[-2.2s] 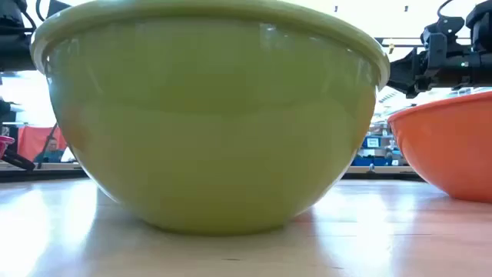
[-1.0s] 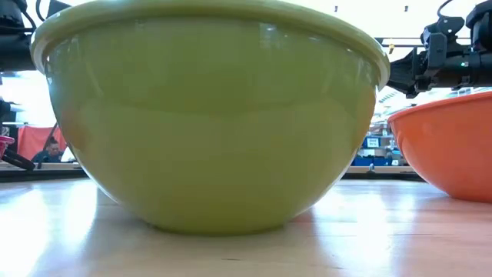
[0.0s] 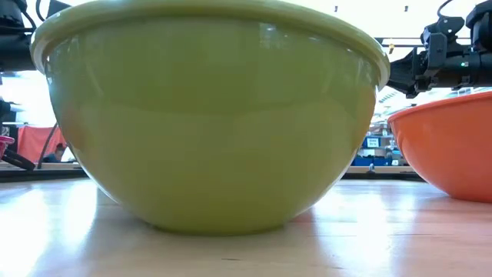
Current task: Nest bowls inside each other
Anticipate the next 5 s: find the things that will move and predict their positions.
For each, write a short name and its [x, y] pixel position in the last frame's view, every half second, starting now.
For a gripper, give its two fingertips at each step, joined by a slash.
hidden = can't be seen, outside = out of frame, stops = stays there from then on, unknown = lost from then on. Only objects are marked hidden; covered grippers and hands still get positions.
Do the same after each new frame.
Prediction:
orange bowl: [470, 146] [470, 146] [470, 146] [470, 146] [470, 146] [470, 146] [470, 146] [470, 146] [468, 146] [373, 76] hidden
left gripper: [138, 68]/[138, 69] [141, 51]/[141, 60] [145, 28]/[146, 46] [145, 21]/[148, 40] [149, 19]/[149, 39] [154, 18]/[151, 38] [158, 16]/[154, 35] [161, 14]/[157, 32] [161, 14]/[157, 32] [163, 13]/[159, 31] [165, 12]/[161, 30]
right gripper: [369, 75]/[369, 77] [369, 75]/[369, 77] [371, 67]/[370, 71] [381, 27]/[374, 39] [396, 51]/[403, 56] [411, 74]/[432, 73] [424, 101]/[452, 96] [435, 130]/[456, 128] [450, 154]/[455, 154] [390, 83]/[394, 83] [321, 63]/[325, 63]

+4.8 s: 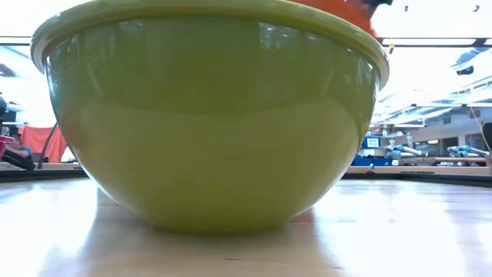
green bowl: [211, 111] [211, 111] [211, 111] [211, 111] [211, 111] [211, 111] [211, 111] [214, 112] [233, 117] [289, 111] [303, 49]
left gripper: [165, 12]/[160, 31] [166, 12]/[161, 29] [166, 11]/[162, 29] [168, 11]/[162, 28] [169, 10]/[163, 26] [170, 9]/[165, 25] [172, 9]/[166, 23] [173, 8]/[168, 21] [174, 7]/[169, 19] [173, 9]/[168, 23] [173, 9]/[168, 24]
right gripper: [354, 40]/[357, 40] [286, 96]/[290, 96] [278, 137]/[283, 137] [274, 140]/[288, 140] [257, 87]/[273, 87] [251, 59]/[270, 59] [260, 67]/[279, 67] [277, 94]/[294, 94] [296, 123]/[302, 123] [306, 118]/[310, 118] [309, 51]/[313, 51]

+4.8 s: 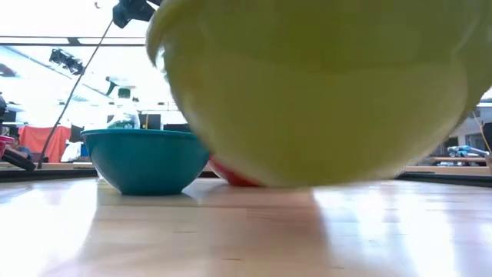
green bowl: [320, 69] [277, 19] hidden hidden hidden hidden hidden hidden hidden hidden hidden
left gripper: [172, 10]/[168, 24] [174, 8]/[168, 24] [174, 10]/[167, 25] [174, 11]/[166, 27] [175, 12]/[165, 28] [174, 14]/[164, 30] [173, 12]/[164, 28] [154, 6]/[140, 21] [123, 0]/[104, 12] [111, 0]/[101, 8] [116, 0]/[107, 10]
right gripper: [319, 73]/[324, 73] [294, 17]/[298, 17] [288, 64]/[292, 64] [282, 111]/[286, 111] [275, 150]/[281, 150] [276, 144]/[288, 144] [270, 123]/[278, 121] [228, 86]/[235, 91] [182, 57]/[190, 73] [188, 77]/[187, 96] [184, 108]/[183, 125]

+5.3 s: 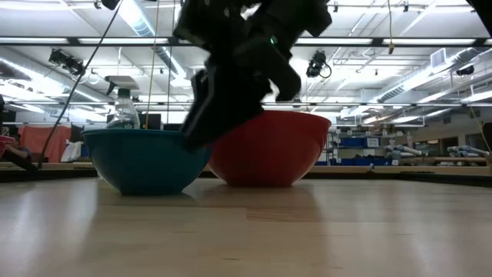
teal bowl: [148, 161] [168, 158] [167, 111] [161, 54] [234, 100] hidden hidden hidden hidden hidden hidden
left gripper: [120, 0]/[111, 10] [120, 0]/[111, 10] [121, 0]/[112, 8] [121, 0]/[114, 6] outside outside [117, 0]/[111, 7] [103, 22]/[88, 29] [52, 86]/[36, 90] [5, 146]/[0, 148] [0, 157]/[0, 159]
right gripper: [178, 136]/[186, 150] [185, 154]/[189, 160] [176, 108]/[179, 112] [163, 45]/[165, 49] [237, 102]/[239, 105] [261, 129]/[264, 132] [268, 136]/[274, 138] [269, 102]/[275, 105] [285, 47]/[288, 53] [306, 18]/[306, 27] [310, 22]/[309, 31]

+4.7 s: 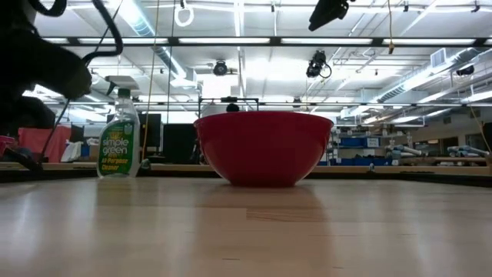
small pink bowl: [2, 148] hidden [20, 129] [176, 94] hidden hidden hidden hidden hidden hidden hidden
left gripper: [0, 157]/[0, 160] [0, 157]/[0, 158] [12, 117]/[9, 119] [165, 91]/[162, 93] [237, 103]/[233, 105] [254, 140]/[251, 142] [263, 117]/[258, 121] [260, 80]/[253, 87] [221, 54]/[216, 65] [191, 52]/[187, 65] [164, 55]/[161, 70]
right gripper: [310, 22]/[310, 30] [310, 23]/[309, 32] [308, 21]/[309, 29] [315, 21]/[316, 29] [318, 23]/[321, 30] [320, 27]/[323, 32] [327, 27]/[331, 33] [336, 32]/[339, 41] [344, 55]/[345, 66] [364, 56]/[365, 67] [379, 59]/[380, 70]

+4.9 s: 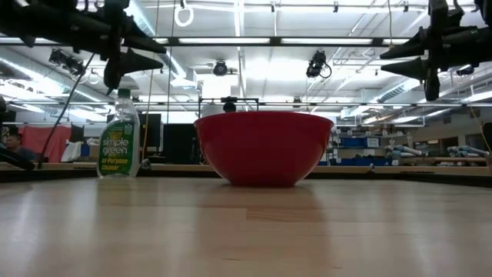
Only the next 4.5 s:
left gripper: [167, 51]/[164, 65] [154, 71]/[151, 87] [146, 95]/[143, 110] [142, 109]/[141, 115] [141, 113]/[141, 115] stops
right gripper: [380, 56]/[381, 68] [376, 69]/[377, 81] [375, 74]/[375, 87] [375, 74]/[375, 87] [375, 82]/[373, 90] stops

